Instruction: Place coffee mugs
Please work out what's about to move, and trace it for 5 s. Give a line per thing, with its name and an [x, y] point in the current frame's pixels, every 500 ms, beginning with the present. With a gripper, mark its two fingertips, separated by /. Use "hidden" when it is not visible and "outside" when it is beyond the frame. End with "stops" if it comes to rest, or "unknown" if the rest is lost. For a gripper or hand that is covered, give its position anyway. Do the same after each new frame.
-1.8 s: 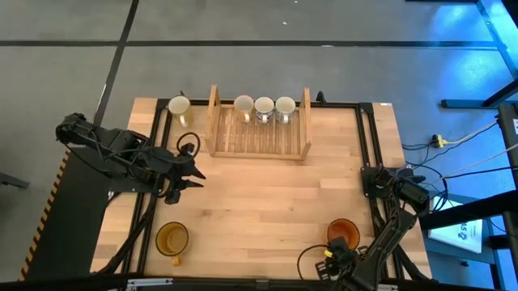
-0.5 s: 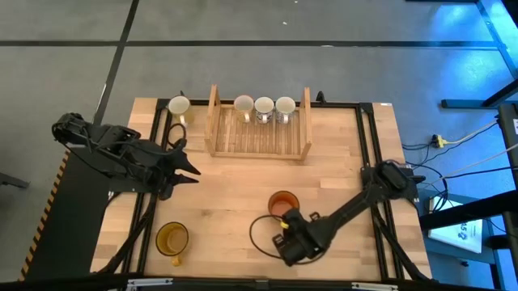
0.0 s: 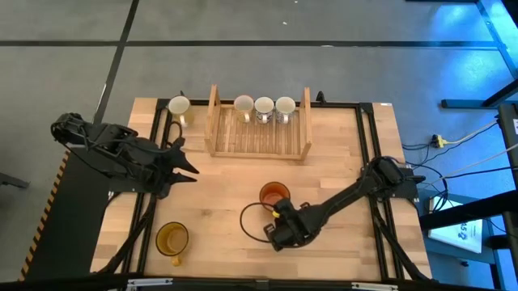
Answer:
orange mug: [274, 196] [275, 190] [270, 169] [266, 156] [262, 145] [263, 144] [272, 137] [282, 136] stops
robot's left gripper: [199, 174]/[198, 180] [193, 166]/[192, 173] [193, 165]/[191, 172] [193, 163]/[192, 169] stops
robot's right gripper: [279, 220]/[283, 218] [278, 213]/[281, 211] [275, 191]/[278, 189] [271, 173]/[274, 171] [268, 163]/[271, 161] [267, 165]/[270, 164] [272, 156]/[275, 155] [281, 154]/[285, 154] [282, 155]/[286, 155] [277, 155]/[289, 154] [257, 173]/[270, 166]

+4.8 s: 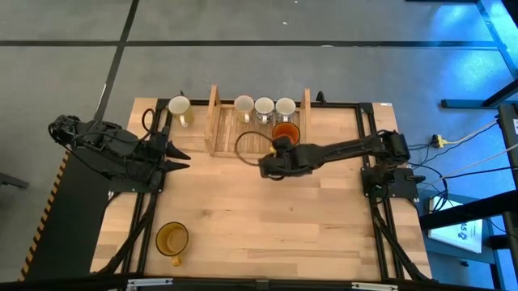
yellow mug: [172, 241] [172, 241] [172, 241] [172, 241] [172, 241] [174, 240] [189, 231] [217, 210] [226, 193] [230, 187] [233, 184]
robot's left gripper: [191, 160]/[191, 166] [195, 179]/[193, 188] [177, 215]/[174, 224] [172, 224]/[170, 234] [175, 220]/[174, 230] [176, 221]/[176, 225] [189, 219]/[189, 220] [212, 194]/[212, 194] [219, 181]/[219, 182] [221, 178]/[221, 178] [217, 174]/[219, 177]
robot's right gripper: [272, 156]/[286, 152] [252, 195]/[264, 186] [259, 214]/[270, 202] [268, 232]/[276, 218] [268, 233]/[277, 218] [269, 232]/[277, 217] [267, 231]/[276, 216] [256, 226]/[264, 209] [239, 218]/[246, 201] [238, 200]/[241, 193] [239, 199]/[241, 195]

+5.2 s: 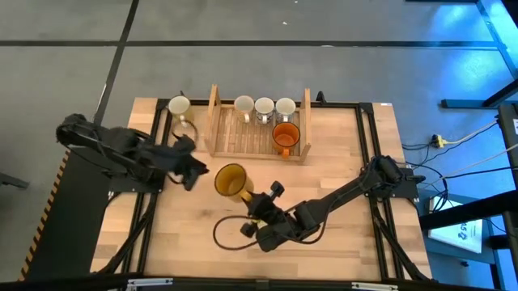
yellow mug: [234, 183] [243, 153] [256, 137] stops
robot's left gripper: [208, 167]/[210, 171] [189, 153]/[189, 158] [186, 151]/[185, 156] [186, 151]/[186, 156] [186, 151]/[186, 156] [186, 151]/[186, 156] [186, 151]/[186, 156] [186, 151]/[186, 157] [191, 147]/[193, 152] [194, 122]/[198, 125] [185, 105]/[189, 107]
robot's right gripper: [242, 197]/[244, 193] [245, 167]/[249, 166] [253, 149]/[256, 148] [254, 146]/[257, 146] [255, 143]/[259, 143] [254, 148]/[258, 147] [252, 152]/[259, 151] [249, 159]/[261, 157] [268, 158]/[280, 151] [295, 151]/[306, 141] [303, 153]/[313, 143]

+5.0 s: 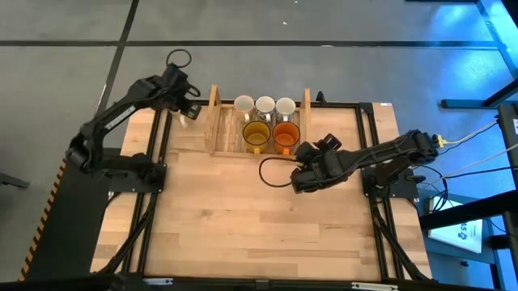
cream mug: [181, 111] [181, 111] [180, 110] [176, 99] [193, 106] [210, 113] [222, 120] [228, 126] [228, 133] stops
robot's left gripper: [185, 105]/[189, 107] [185, 107]/[189, 109] [188, 112]/[189, 113] [186, 104]/[186, 105] [196, 79]/[196, 79] [224, 104]/[225, 104] [232, 122]/[232, 122] [237, 131]/[237, 131] [234, 136]/[235, 137] [235, 139]/[235, 139] [237, 139]/[238, 141]
robot's right gripper: [303, 153]/[313, 143] [302, 163]/[311, 154] [301, 163]/[309, 154] [300, 162]/[308, 153] [298, 162]/[307, 153] stops

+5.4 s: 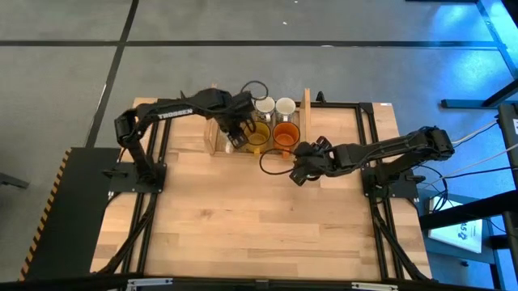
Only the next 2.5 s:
robot's left gripper: [235, 132]/[238, 137] [237, 130]/[237, 134] [214, 138]/[214, 139] [210, 148]/[210, 149] [204, 154]/[204, 154] [204, 155]/[204, 156]
robot's right gripper: [295, 162]/[303, 152] [292, 157]/[294, 148] [319, 148]/[319, 145] [325, 153]/[325, 150] [329, 154]/[329, 151] [325, 157]/[325, 154]

